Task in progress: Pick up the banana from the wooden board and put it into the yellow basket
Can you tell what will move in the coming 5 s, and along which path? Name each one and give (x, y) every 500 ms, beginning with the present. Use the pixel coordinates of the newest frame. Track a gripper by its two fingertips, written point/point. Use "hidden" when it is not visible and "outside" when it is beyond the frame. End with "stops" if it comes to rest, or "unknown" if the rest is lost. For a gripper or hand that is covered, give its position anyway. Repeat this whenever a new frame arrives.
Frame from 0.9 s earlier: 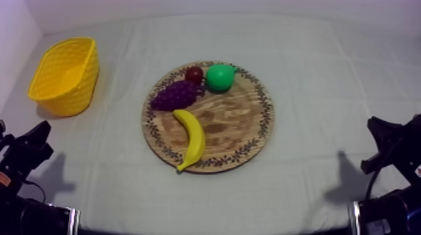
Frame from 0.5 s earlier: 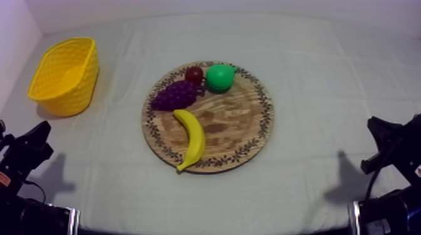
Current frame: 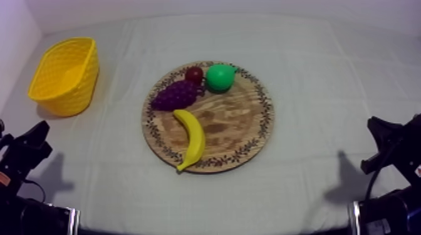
robot's left gripper: (47, 125)/(48, 125) (46, 124)/(46, 124) (24, 75)/(24, 75) (44, 11)/(44, 11) (133, 74)/(133, 74) (149, 117)/(155, 117) (146, 135)/(186, 142) (146, 119)/(185, 133) (157, 128)/(201, 125) (169, 135)/(208, 132) (177, 142)/(203, 142)

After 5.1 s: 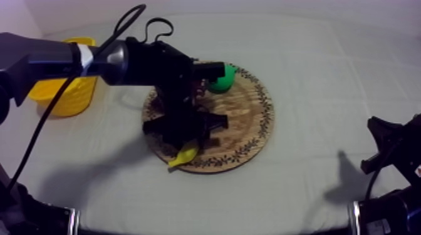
yellow banana: (189, 140) (161, 99) (132, 58) (76, 50) (64, 62) (62, 80) hidden hidden hidden hidden hidden
robot's left gripper: (179, 144)/(202, 144) (180, 129)/(200, 130) (125, 61)/(145, 56) (66, 50)/(82, 42) (52, 75)/(66, 68) (60, 84)/(73, 77) (60, 82)/(78, 74) (54, 55)/(62, 53) (24, 59)/(30, 60) (40, 118)/(41, 119) (48, 123)/(48, 123)

